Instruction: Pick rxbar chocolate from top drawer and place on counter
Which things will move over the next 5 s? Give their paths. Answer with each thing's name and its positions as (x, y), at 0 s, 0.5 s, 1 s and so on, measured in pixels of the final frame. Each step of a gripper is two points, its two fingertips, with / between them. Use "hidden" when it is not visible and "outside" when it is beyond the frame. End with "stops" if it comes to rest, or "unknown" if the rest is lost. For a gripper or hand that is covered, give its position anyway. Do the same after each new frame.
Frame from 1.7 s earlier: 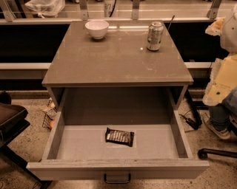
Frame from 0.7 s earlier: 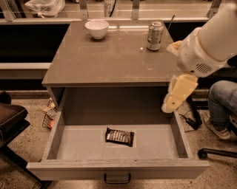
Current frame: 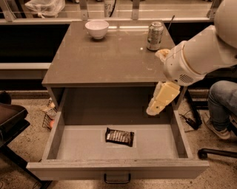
robot gripper with yellow fingers: (149, 113)/(156, 54) (148, 116)/(154, 57) (141, 123)/(148, 70) (132, 131)/(139, 88) (123, 140)/(131, 105) (120, 148)/(129, 111) (118, 157)/(127, 117) (114, 153)/(120, 123) (111, 152)/(117, 122) stops

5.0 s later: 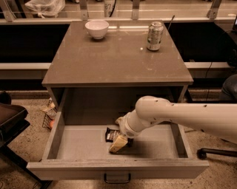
dark wrapped chocolate rxbar: (120, 137) (120, 136) (124, 131) (131, 122) (138, 114) (132, 90) (111, 63) (92, 42) (84, 41) (87, 53) (89, 61)
robot gripper with yellow fingers: (111, 151)/(116, 122) (112, 144)/(115, 127) (117, 136)/(119, 122) (123, 127)/(125, 113) (129, 119)/(131, 104) (125, 95)/(126, 82) (103, 67)/(104, 54) (82, 46)/(85, 33) (75, 45)/(78, 32) (78, 56)/(81, 46) (80, 65)/(83, 54)

